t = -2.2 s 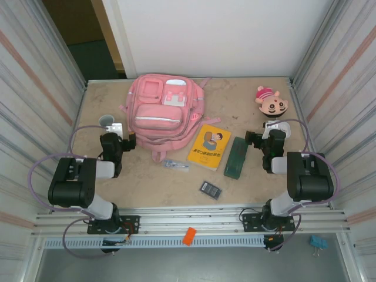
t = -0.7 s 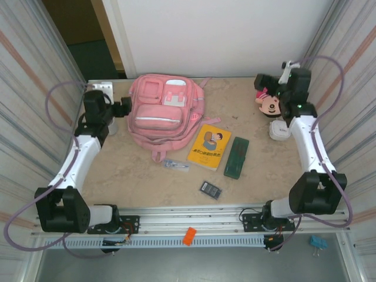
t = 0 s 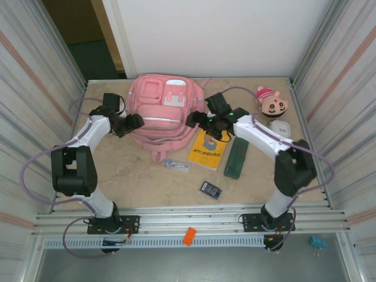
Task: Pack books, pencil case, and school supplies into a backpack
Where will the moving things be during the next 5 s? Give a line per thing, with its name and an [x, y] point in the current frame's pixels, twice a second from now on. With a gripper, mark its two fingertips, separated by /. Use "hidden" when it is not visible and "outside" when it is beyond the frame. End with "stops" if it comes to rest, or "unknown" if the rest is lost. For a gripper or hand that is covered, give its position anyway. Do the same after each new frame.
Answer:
pink backpack: [165, 113] [165, 115] [162, 122] [161, 126] [161, 126] [160, 125] [159, 123] [161, 126] [162, 128] [163, 130] [164, 131]
yellow book: [209, 147] [209, 147] [214, 148] [225, 149] stops
dark green pencil case: [236, 157] [236, 157] [240, 158] [247, 159] stops
robot's left gripper: [132, 130]/[143, 124] [139, 139]/[145, 137] [135, 152]/[142, 150] [137, 128]/[150, 133] [153, 132]/[159, 146] [157, 130]/[162, 146] [161, 136]/[161, 136] [156, 122]/[156, 122] [151, 121]/[152, 121] stops
robot's right gripper: [190, 123]/[208, 131] [179, 134]/[191, 141] [189, 140]/[198, 148] [193, 132]/[204, 139] [196, 136]/[208, 142] [199, 135]/[210, 141] [200, 134]/[211, 139] [206, 128]/[216, 127] [207, 134]/[213, 130] [201, 132]/[204, 129] [203, 132]/[203, 131]

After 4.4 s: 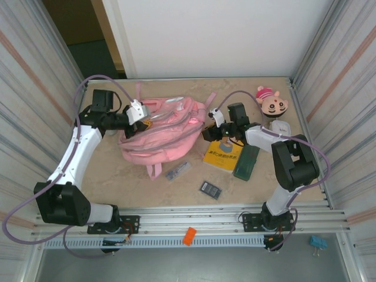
pink backpack: [163, 130] [164, 131] [164, 131] [165, 132] [166, 132] [167, 132] [167, 132] [165, 130] [164, 129] [168, 127] [170, 126]
robot's left gripper: [152, 122]/[152, 122] [152, 123]/[152, 124] [149, 122]/[149, 123] [150, 122]/[150, 123] [150, 123]/[150, 123] [150, 123]/[150, 123] [150, 123]/[150, 123] [150, 122]/[150, 123] [153, 119]/[154, 119] [163, 117]/[164, 117] [167, 118]/[168, 118]
robot's right gripper: [202, 133]/[206, 129] [202, 131]/[203, 130] [205, 135]/[205, 134] [203, 138]/[204, 138] [202, 138]/[203, 136] [203, 137]/[205, 135] [203, 135]/[204, 134] [204, 133]/[204, 133] [198, 137]/[199, 136] [182, 147]/[182, 146] [186, 133]/[194, 134]

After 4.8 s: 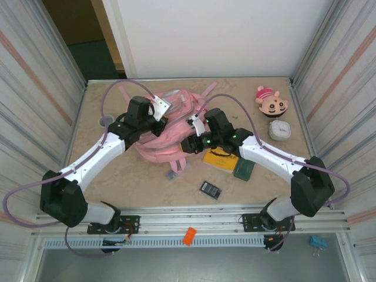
pink backpack: [170, 126] [170, 126] [170, 127] [169, 127] [167, 126] [168, 127] [169, 127] [173, 124] [181, 119] stops
robot's left gripper: [166, 116]/[167, 117] [169, 118]/[170, 118] [166, 113]/[171, 118] [162, 118]/[169, 130] [170, 125]/[174, 140] [174, 127]/[175, 139] [174, 136]/[174, 136] [164, 135]/[164, 136] [159, 125]/[159, 126] [155, 125]/[155, 125] [164, 123]/[164, 124]
robot's right gripper: [180, 145]/[184, 143] [189, 127]/[199, 133] [188, 123]/[188, 123] [183, 116]/[183, 116] [180, 116]/[180, 116] [180, 117]/[180, 118] [179, 119]/[179, 119] [186, 116]/[186, 116] [193, 104]/[193, 104] [194, 94]/[197, 101] [180, 102]/[182, 107]

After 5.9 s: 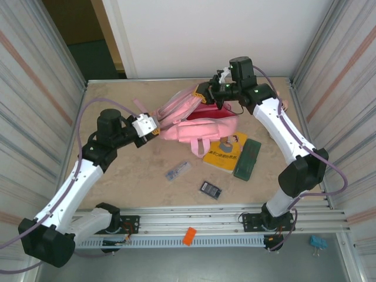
pink backpack: [197, 116] [195, 120] [195, 123] [194, 124] [192, 124] [190, 124] [189, 124] [189, 126] [193, 128] [196, 129] [197, 130]
robot's left gripper: [155, 119]/[160, 128] [157, 128]/[165, 135] [164, 144]/[172, 143] [173, 139]/[179, 137] [175, 136]/[177, 135] [170, 134]/[170, 134] [165, 131]/[165, 131] [168, 134]/[168, 134] [163, 136]/[163, 136] [158, 133]/[167, 139] [171, 123]/[178, 139]
robot's right gripper: [194, 93]/[194, 94] [192, 101]/[193, 101] [190, 102]/[190, 102] [188, 105]/[188, 106] [188, 105]/[188, 105] [188, 106]/[188, 106] [193, 107]/[193, 107] [187, 107]/[191, 111] [191, 109]/[192, 109] [196, 103]/[196, 104] [190, 107]/[190, 107]

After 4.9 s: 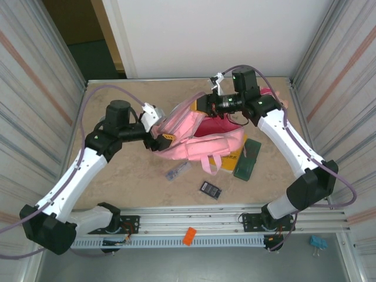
pink backpack: [199, 130] [192, 128] [182, 125] [176, 119] [173, 120] [174, 119] [182, 126] stops
robot's left gripper: [167, 120]/[175, 138] [172, 125]/[173, 126] [170, 123]/[170, 124] [166, 118]/[167, 119] [166, 119]/[167, 120] [167, 117]/[168, 118] [167, 122]/[168, 123] [167, 122]/[168, 124] [156, 125]/[163, 131] [163, 140]/[173, 140] [167, 134]/[172, 133]
robot's right gripper: [192, 107]/[192, 108] [201, 102]/[207, 107] [197, 121]/[210, 125] [203, 123]/[216, 136] [197, 121]/[200, 124] [200, 121]/[207, 123] [207, 109]/[217, 113] [190, 112]/[191, 112] [184, 111]/[184, 112] [180, 112]/[180, 112] [177, 112]/[177, 112]

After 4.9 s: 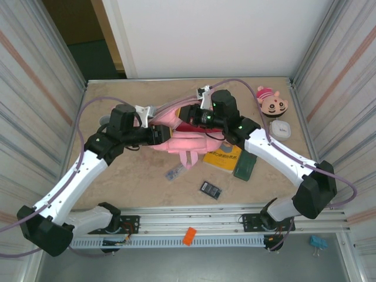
pink backpack: [183, 126] [183, 125] [184, 127] [183, 128] [177, 126] [171, 123] [168, 119] stops
robot's left gripper: [166, 134]/[173, 133] [169, 131]/[169, 131] [152, 131]/[152, 131] [143, 133]/[143, 133] [133, 117]/[141, 114] [122, 116]/[131, 112] [124, 125]/[133, 120] [149, 131]/[157, 129] [204, 137]/[212, 138] [212, 144]/[220, 144] [212, 148]/[219, 148]
robot's right gripper: [177, 111]/[178, 112] [176, 112]/[176, 112] [181, 106]/[182, 106] [186, 96]/[187, 96] [185, 84]/[185, 84] [164, 93]/[164, 93] [166, 116]/[173, 123] [181, 130]/[192, 141] [232, 146]/[240, 155] [231, 153]/[236, 157] [231, 156]/[233, 158]

